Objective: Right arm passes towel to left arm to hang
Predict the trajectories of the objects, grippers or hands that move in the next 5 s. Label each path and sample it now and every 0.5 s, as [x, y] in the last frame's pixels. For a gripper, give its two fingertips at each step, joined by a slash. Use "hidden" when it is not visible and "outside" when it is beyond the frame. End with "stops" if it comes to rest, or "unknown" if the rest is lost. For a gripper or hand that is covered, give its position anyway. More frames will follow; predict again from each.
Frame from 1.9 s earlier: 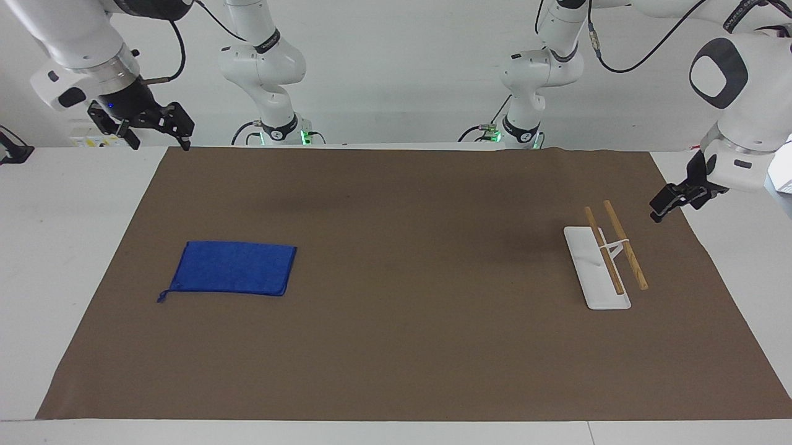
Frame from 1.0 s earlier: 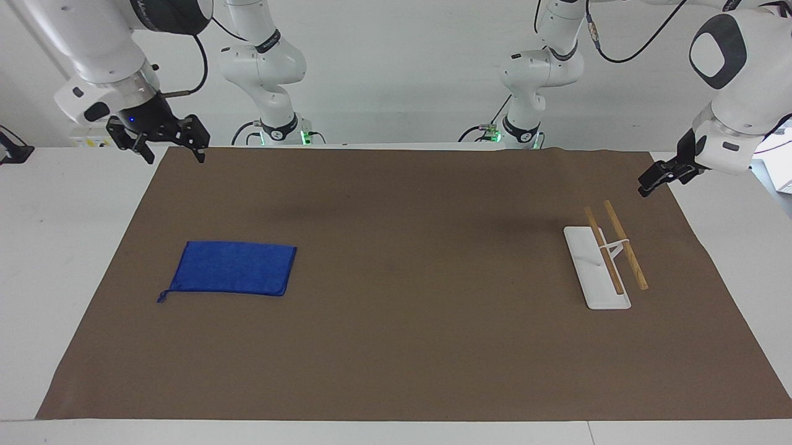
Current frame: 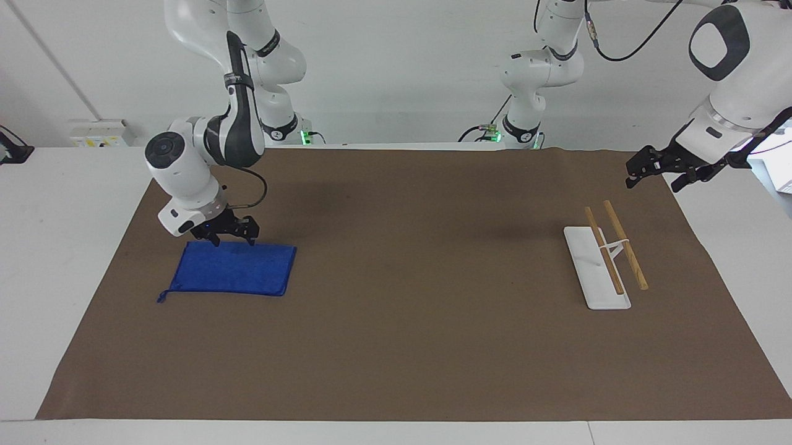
blue towel: [234, 268] [234, 268] [234, 268] [234, 268] [236, 267] [249, 265] [310, 246] [389, 224] [418, 215] [425, 212] [426, 210]
robot's left gripper: [631, 185]/[674, 188] [631, 183]/[674, 186] [632, 183]/[675, 186] [633, 183]/[675, 186] [634, 183]/[676, 185] [634, 201]/[668, 190] [562, 234]/[582, 212] [496, 252]/[508, 228] [457, 244]/[469, 219] [450, 235]/[460, 215] [457, 232]/[462, 221]
robot's right gripper: [219, 244]/[252, 243] [221, 249]/[249, 249] [224, 247]/[249, 247] [226, 249]/[248, 249] [234, 250]/[241, 250] [242, 244]/[244, 244] [306, 223]/[308, 223] [399, 199]/[400, 199] [423, 191]/[424, 191] stops

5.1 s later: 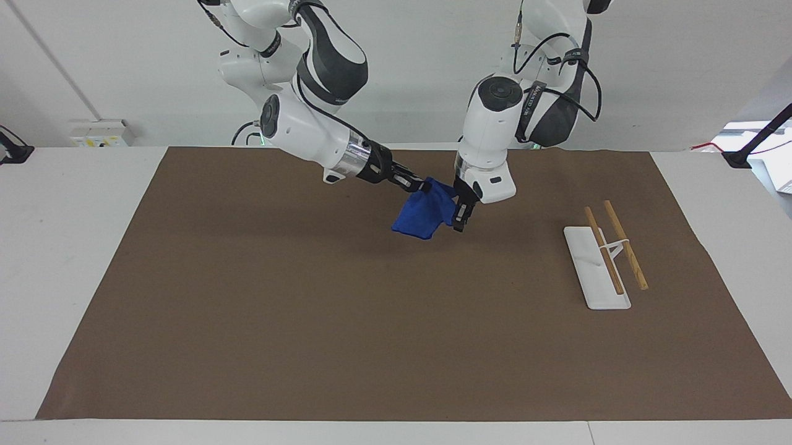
blue towel: [427, 210] [430, 213] [450, 226] [502, 243] [583, 253] [620, 270] [619, 271] stops
robot's left gripper: [458, 230]/[462, 221] [467, 225]/[467, 224] [475, 224]/[475, 223] [523, 211]/[523, 211] [627, 230]/[627, 229] [677, 239]/[678, 239] [677, 237]/[677, 237] [686, 244]/[686, 244] [672, 267]/[672, 266] [665, 271]/[666, 270] [685, 274]/[700, 258]
robot's right gripper: [428, 187]/[428, 188] [429, 188]/[430, 188] [418, 190]/[429, 197] [319, 221]/[354, 226] [218, 187]/[262, 191] [162, 129]/[210, 134] [157, 128]/[204, 133] [159, 128]/[206, 132] [160, 128]/[207, 133] [152, 136]/[199, 142] [144, 143]/[189, 149]

